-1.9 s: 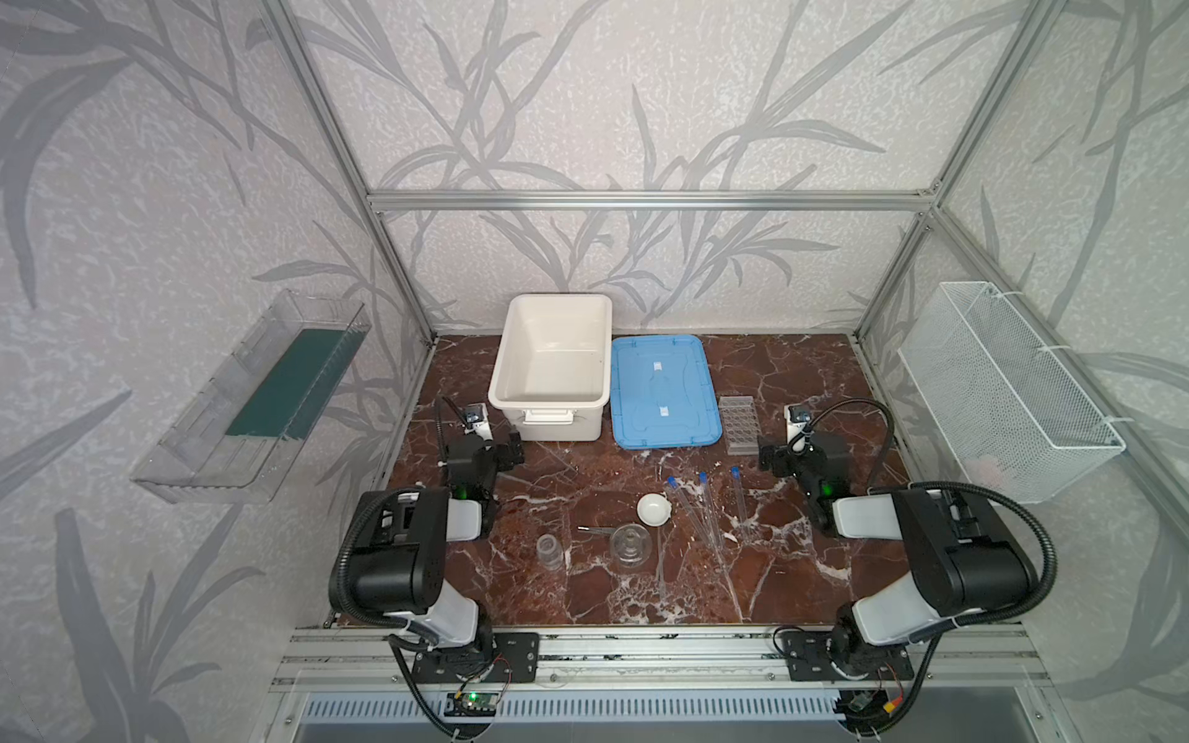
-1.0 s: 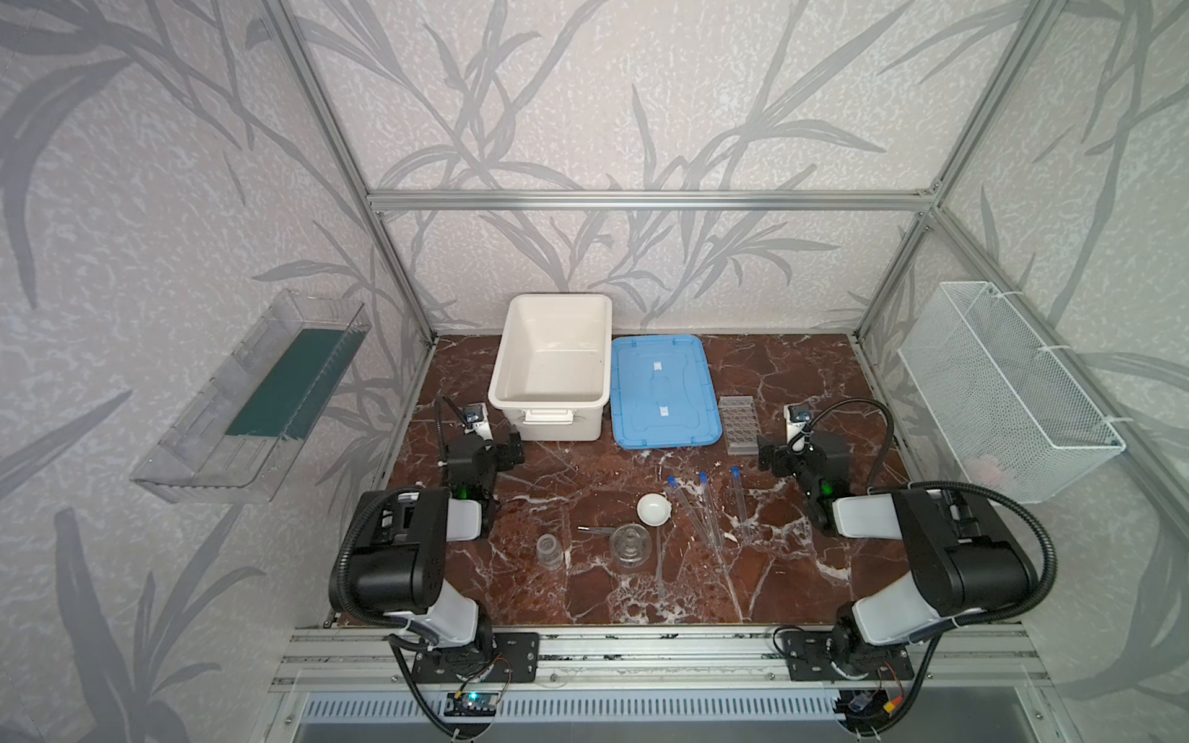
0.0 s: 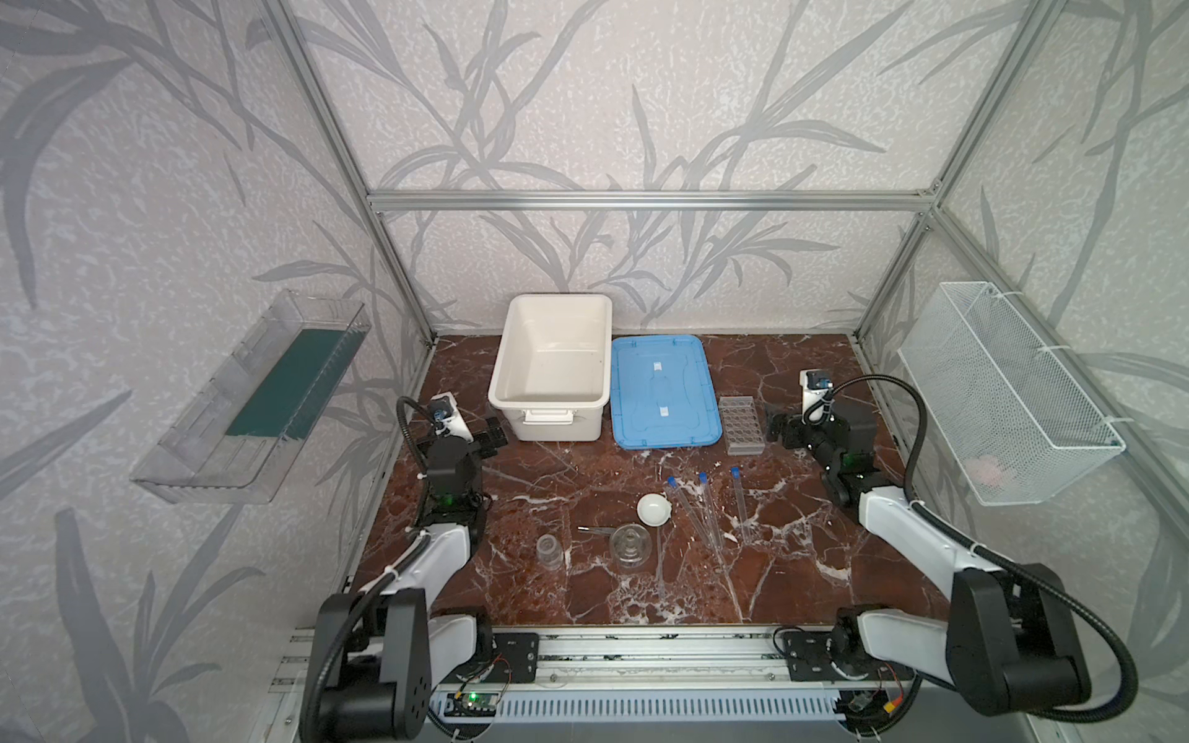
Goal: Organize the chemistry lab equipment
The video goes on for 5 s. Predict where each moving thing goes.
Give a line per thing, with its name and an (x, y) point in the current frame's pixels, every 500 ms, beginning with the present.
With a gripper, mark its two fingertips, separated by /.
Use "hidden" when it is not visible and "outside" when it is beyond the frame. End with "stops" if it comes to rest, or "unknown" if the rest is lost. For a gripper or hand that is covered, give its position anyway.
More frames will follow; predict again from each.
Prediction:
robot's left gripper: (440, 421)/(487, 406) (434, 408)/(473, 382) (538, 394)/(576, 371) (646, 465)/(690, 462) (690, 519)/(719, 517) (679, 524)/(703, 522) (681, 521)/(703, 520) (680, 525)/(695, 525) (680, 525)/(691, 524) (682, 524)/(690, 524) (688, 510)/(695, 511)
robot's right gripper: (765, 406)/(811, 401) (769, 390)/(803, 403) (766, 418)/(802, 426) (771, 436)/(810, 443) stops

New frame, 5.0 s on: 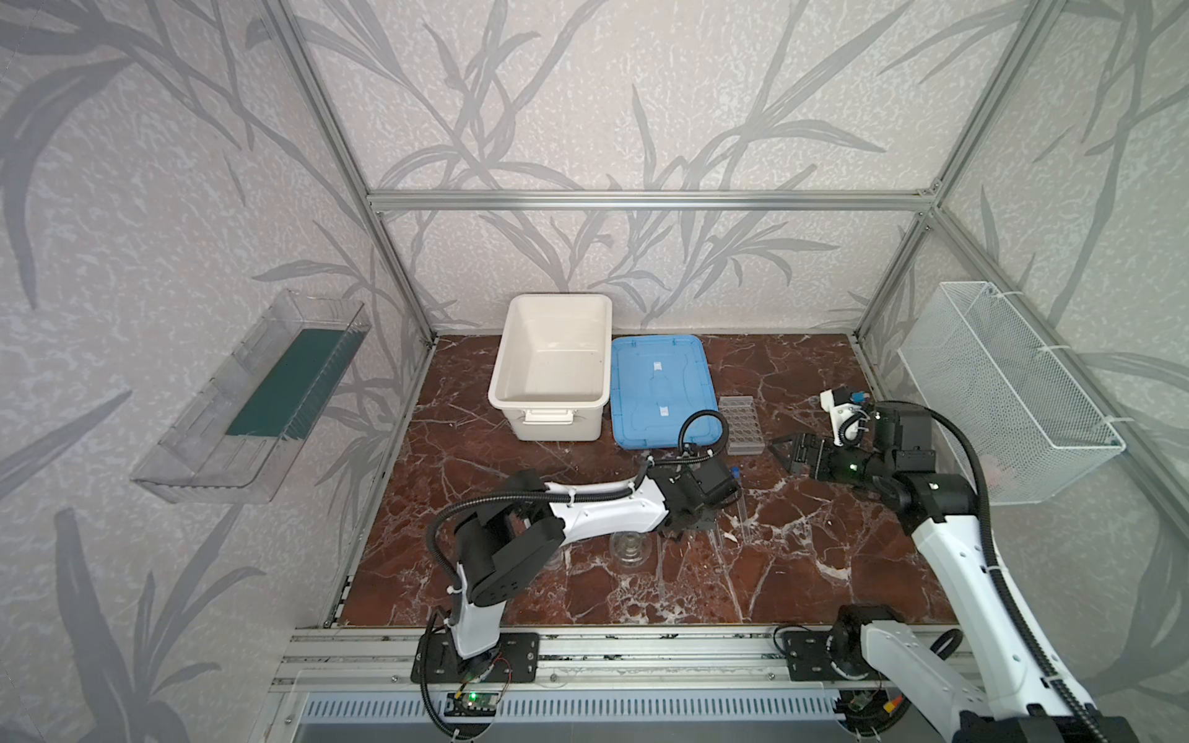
blue-capped test tube: hidden (700, 468) (702, 470) (702, 470) (702, 470) (726, 442) (743, 407) (756, 386) (760, 383) (758, 394) (758, 395)
robot's left gripper: (690, 509)/(696, 510) (696, 488)/(703, 490) (700, 481)/(707, 484) (700, 481)/(707, 483) (696, 479)/(712, 484) (684, 442)/(730, 443) (705, 419)/(749, 414) (698, 421)/(740, 414) (698, 426)/(738, 417) (695, 430)/(735, 421) (691, 434)/(733, 426)
robot's right gripper: (769, 444)/(807, 450) (731, 435)/(762, 437) (700, 435)/(718, 436) (698, 435)/(708, 435) (699, 438)/(705, 439) (722, 419)/(729, 418) (754, 365)/(763, 363) (752, 354)/(761, 353) (762, 353)/(771, 353) (755, 366)/(764, 366) (739, 371)/(773, 372)

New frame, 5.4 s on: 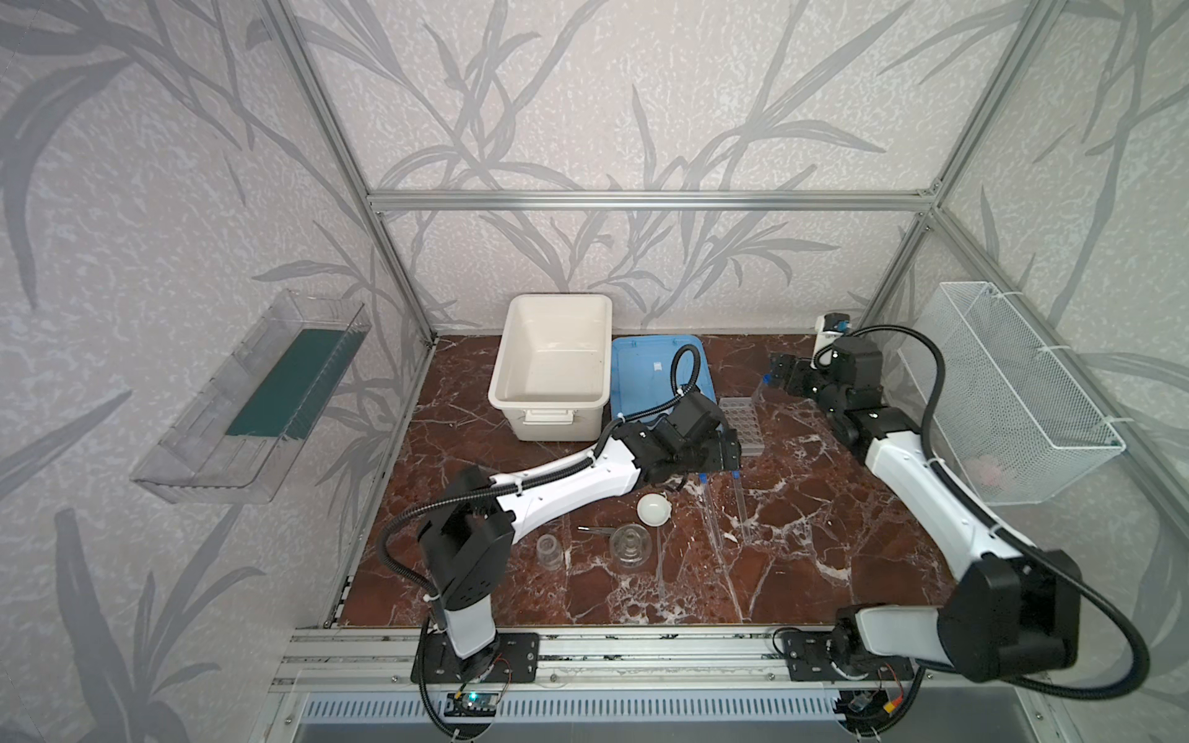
blue-capped test tube: (711, 513) (711, 513) (711, 513) (711, 513) (711, 513) hidden hidden (707, 465) (706, 466) (708, 466) (733, 443)
robot's left gripper: (693, 454)/(739, 449) (694, 502)/(728, 500) (701, 523)/(725, 522) (697, 526)/(715, 527) (697, 527)/(707, 528) (693, 521)/(698, 521) (695, 496)/(700, 498) (701, 483)/(706, 484) (703, 481)/(708, 483) (705, 481)/(710, 482) (685, 465)/(730, 472)
robot's right gripper: (769, 356)/(816, 363) (772, 433)/(816, 441) (778, 458)/(822, 472) (787, 456)/(832, 468) (789, 456)/(836, 468) (789, 455)/(834, 469) (768, 444)/(801, 458) (713, 434)/(737, 439) (704, 431)/(717, 433) (707, 430)/(714, 431) (716, 423)/(723, 424)

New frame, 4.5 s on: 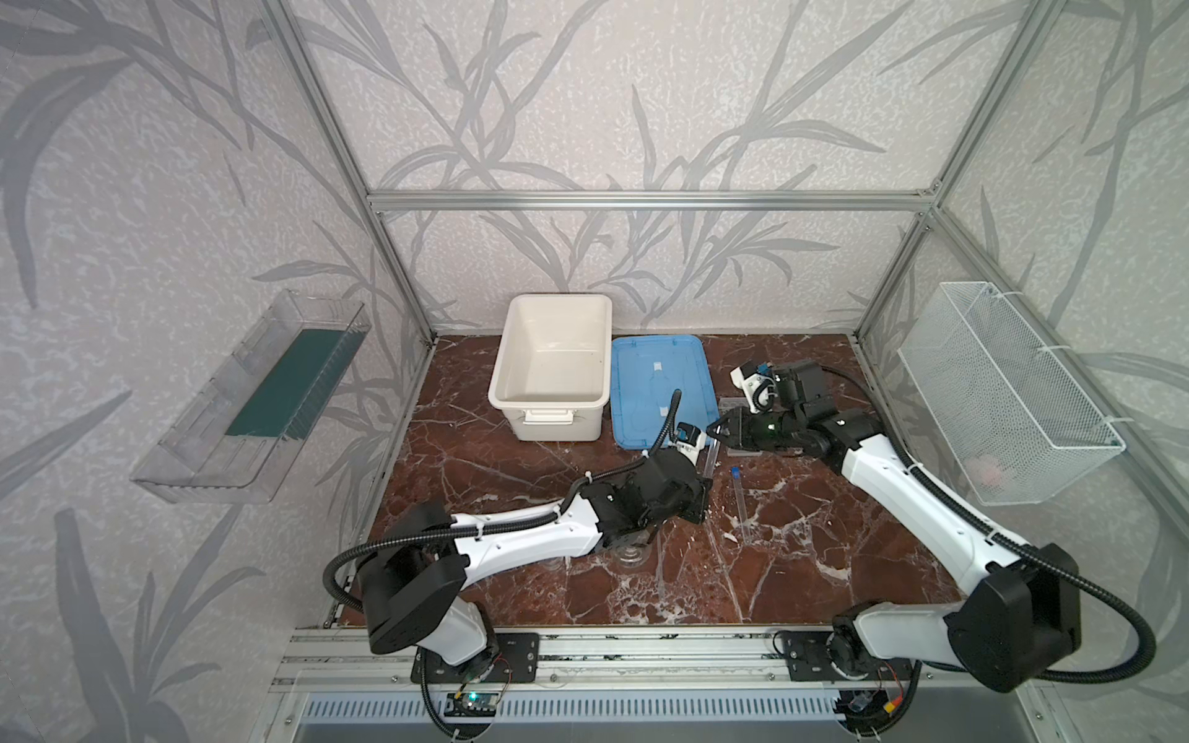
blue-capped test tube: (708, 466) (733, 443) (758, 420) (764, 398) (761, 394) stops
robot's left gripper: (705, 481)/(710, 482) (685, 465)/(730, 472) (692, 436)/(734, 424) (698, 430)/(740, 421) (699, 435)/(741, 428) (701, 440)/(743, 433) stops
robot's right gripper: (707, 430)/(714, 431) (716, 423)/(723, 424) (759, 389)/(767, 389) (771, 370)/(780, 370) (769, 371)/(777, 371) (768, 370)/(776, 371) (774, 370)/(782, 370) (771, 373)/(779, 374) (770, 372)/(778, 373) (775, 372)/(784, 373) (771, 381)/(779, 382)

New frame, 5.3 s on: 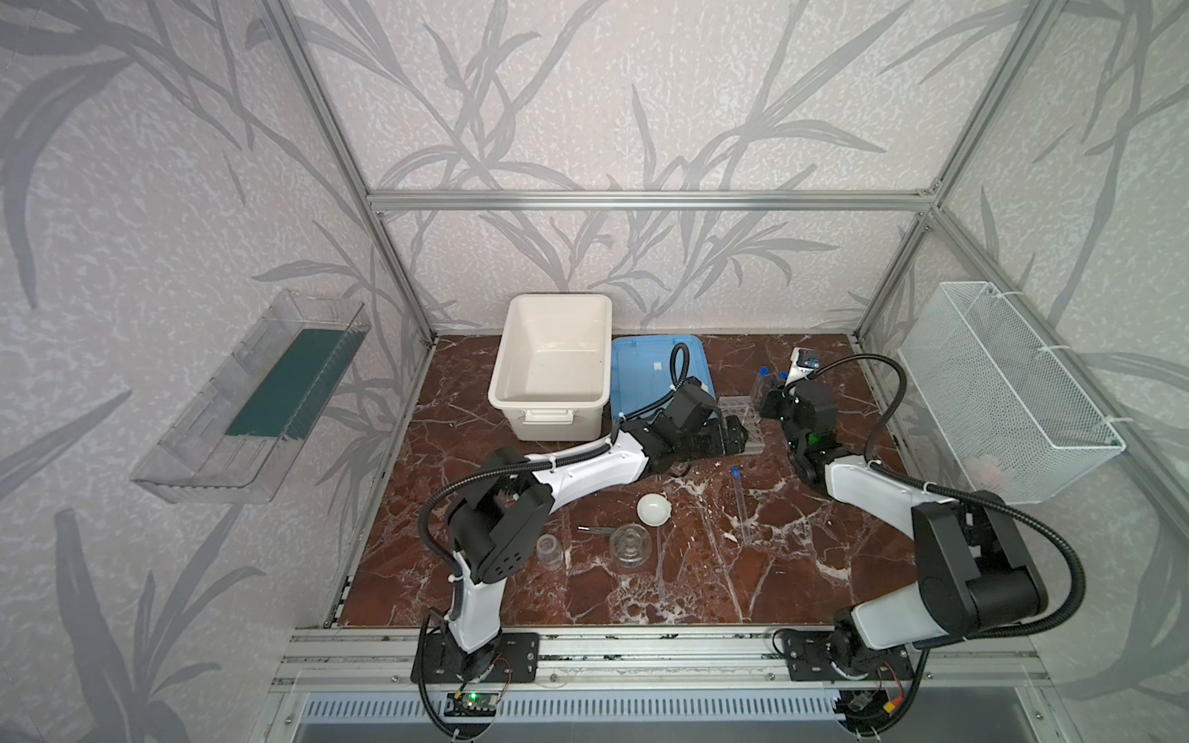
robot's left gripper: (706, 443)/(747, 435) (706, 443)/(747, 435) (707, 446)/(748, 437) (707, 446)/(748, 438) (707, 447)/(748, 439) (706, 449)/(747, 441) (709, 460)/(754, 458) (713, 501)/(748, 505) (731, 510)/(755, 514) (728, 525)/(744, 528) (727, 528)/(736, 531)
robot's right gripper: (775, 376)/(783, 378) (770, 381)/(778, 383) (774, 373)/(782, 375) (770, 373)/(778, 374) (763, 377)/(771, 377) (747, 381)/(772, 382) (794, 372)/(840, 387) (788, 445)/(830, 463) (802, 447)/(843, 470) stops

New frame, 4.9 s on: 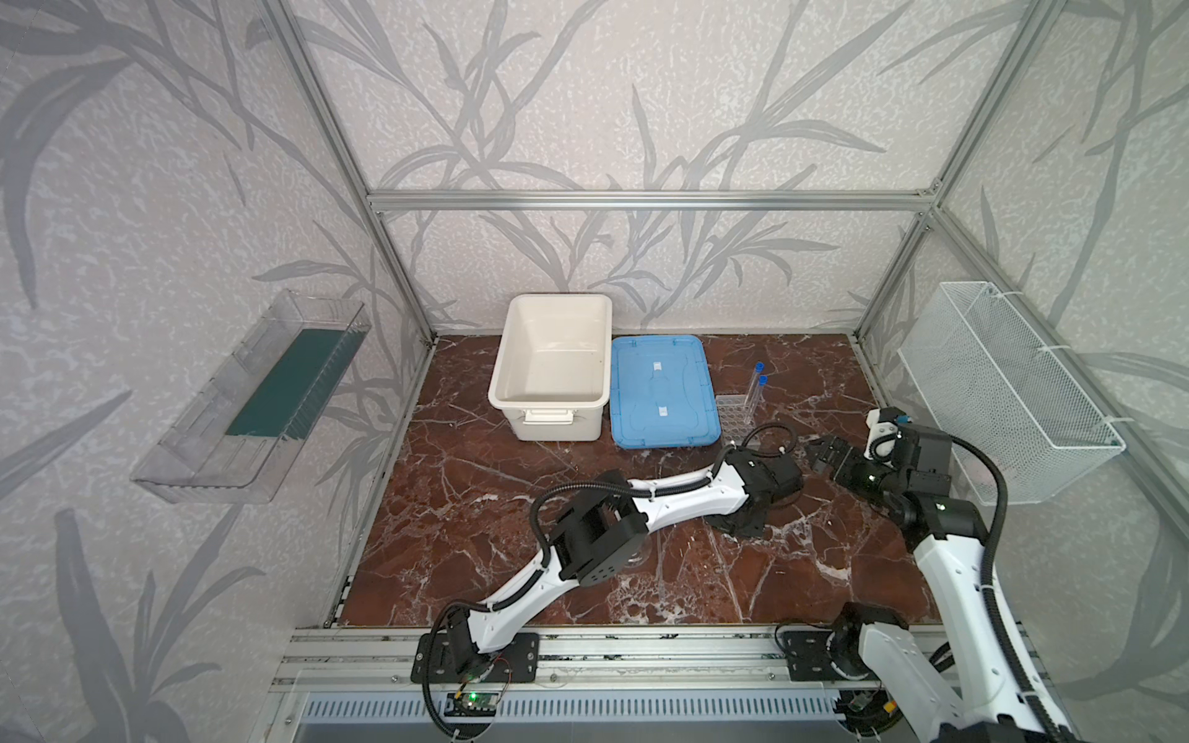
blue-capped test tube: hidden hidden (745, 479) (750, 476) (754, 472) (756, 472) (765, 466) (778, 445) (765, 419) (759, 399) (756, 392)
robot's left gripper: (726, 528)/(738, 531) (726, 526)/(733, 528) (726, 508)/(733, 510) (736, 506)/(743, 509) (746, 503)/(752, 505) (746, 503)/(753, 505) (730, 493)/(776, 506) (705, 453)/(753, 451) stops
robot's right gripper: (808, 445)/(848, 468) (811, 443)/(852, 465) (789, 440)/(820, 461) (751, 438)/(774, 451) (754, 433)/(765, 439) (755, 437)/(761, 441) (761, 438)/(766, 441) (796, 406)/(803, 408) (775, 383)/(783, 383) (765, 371)/(773, 371) (761, 366)/(769, 366)

